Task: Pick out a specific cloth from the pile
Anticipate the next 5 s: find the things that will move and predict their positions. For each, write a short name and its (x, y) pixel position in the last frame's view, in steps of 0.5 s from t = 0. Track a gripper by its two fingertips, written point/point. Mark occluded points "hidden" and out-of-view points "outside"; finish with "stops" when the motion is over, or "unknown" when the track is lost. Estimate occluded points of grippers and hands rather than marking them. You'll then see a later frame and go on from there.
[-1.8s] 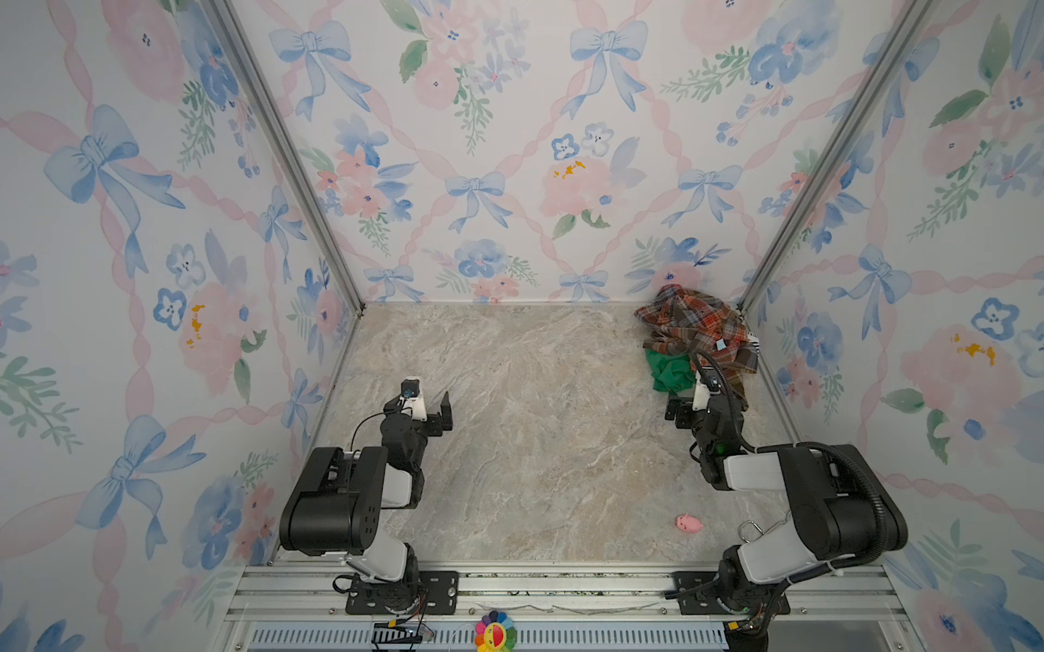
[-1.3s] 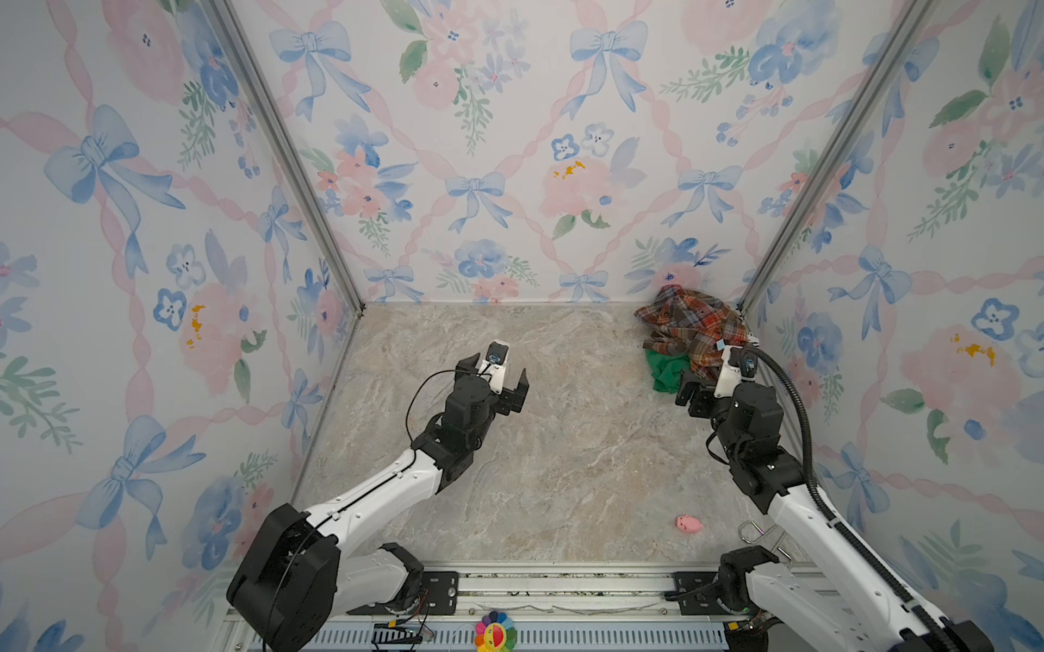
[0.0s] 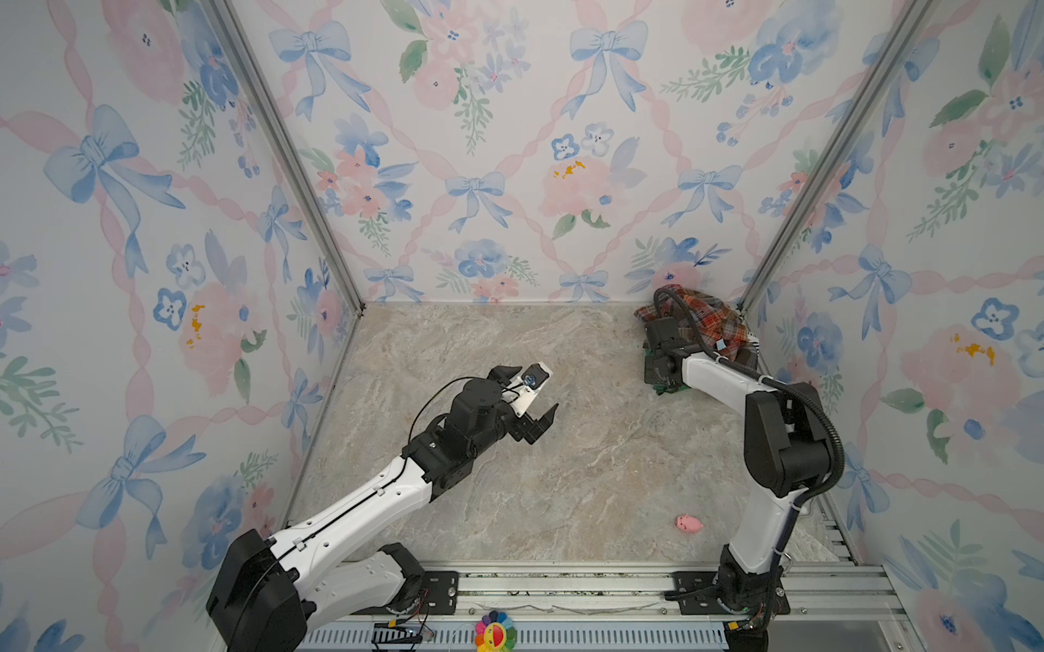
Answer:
green cloth: (672, 365) (697, 245) (721, 125) (629, 216) (507, 359) (507, 359) (507, 358) (507, 354) (461, 320) (442, 328) (435, 346)
robot's left gripper: (521, 370)/(555, 405) (520, 370)/(554, 404) (515, 365)/(550, 399) (464, 341)/(508, 366) (430, 345)/(474, 360) (435, 394)/(464, 393) (442, 411)/(467, 409) (446, 378)/(448, 378) (423, 220)/(425, 220) (399, 231)/(401, 231) (427, 297)/(429, 297)
robot's right gripper: (662, 372)/(671, 372) (679, 350)/(679, 350) (688, 105)/(689, 105) (542, 200)/(543, 200) (507, 342)/(531, 340) (544, 394)/(582, 385) (540, 434)/(578, 420) (550, 429)/(590, 416) (559, 422)/(599, 410) stops

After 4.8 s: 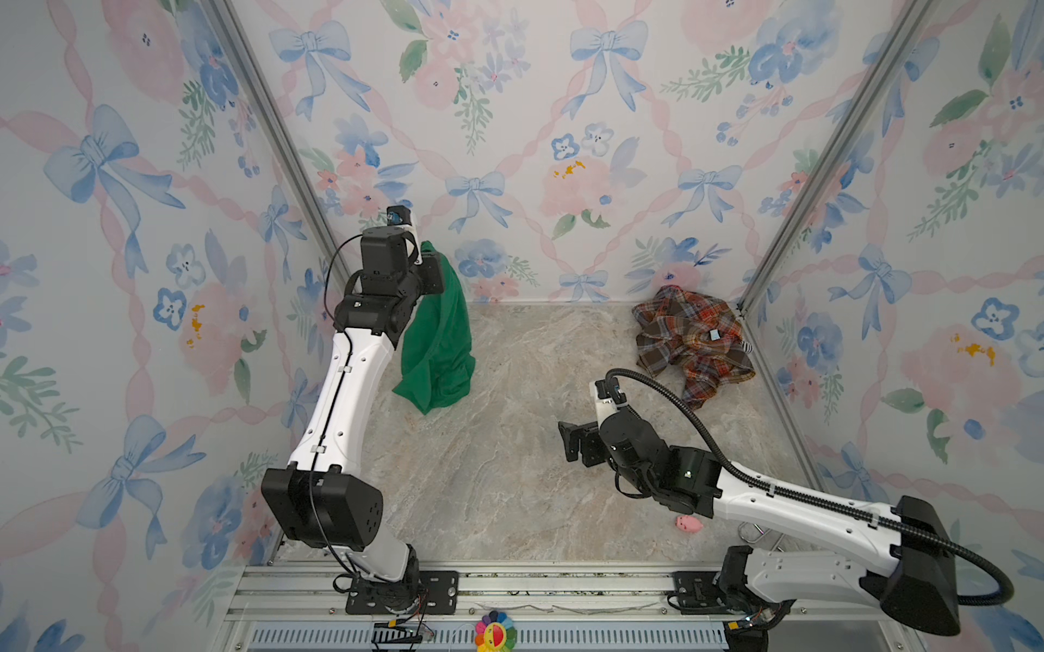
green cloth: (434, 339) (437, 355) (440, 372) (442, 381) (442, 381) (440, 381) (442, 375) (432, 372) (423, 370) (427, 342) (432, 339)
robot's left gripper: (428, 261)/(430, 260) (400, 332)/(402, 332) (404, 348)/(405, 348) (444, 378)/(445, 378) (422, 364)/(458, 366) (416, 367)/(452, 376) (426, 372)/(459, 377) (443, 369)/(446, 369) (419, 364)/(424, 363) (422, 338)/(425, 335) (425, 340)/(435, 332)

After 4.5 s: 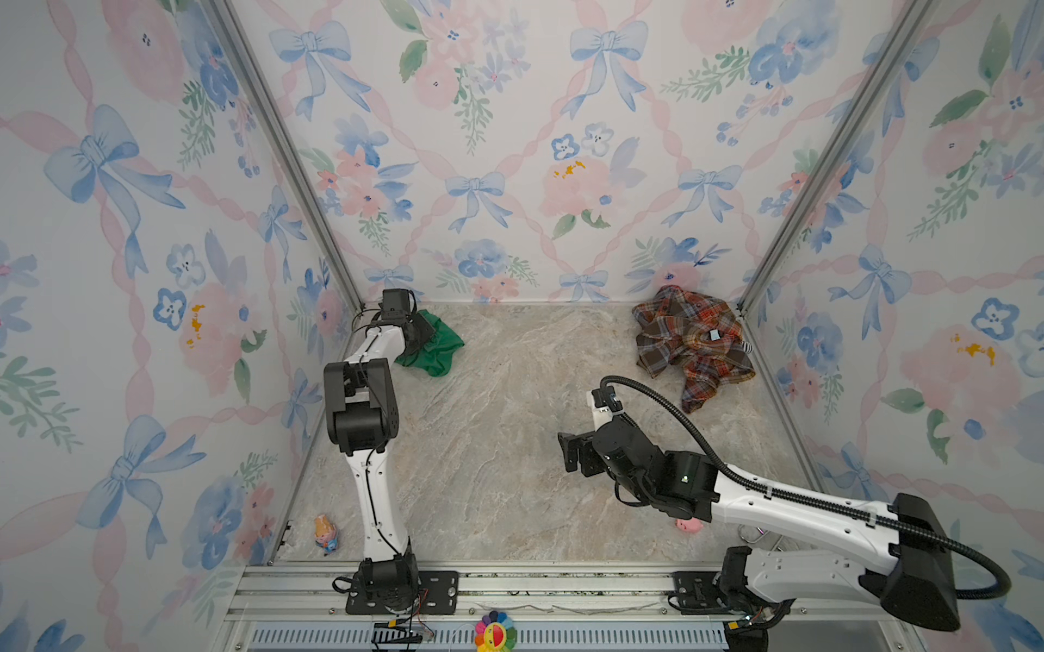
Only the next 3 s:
robot's left gripper: (422, 338)/(425, 335) (425, 340)/(435, 332) (415, 328)/(436, 316) (402, 320)/(435, 304) (385, 347)/(423, 328) (372, 424)/(413, 407) (391, 418)/(432, 411)
robot's right gripper: (559, 437)/(599, 425) (568, 434)/(610, 423) (565, 436)/(606, 425) (570, 426)/(612, 415) (620, 411)/(662, 408) (701, 407)/(745, 422) (701, 433)/(746, 444)

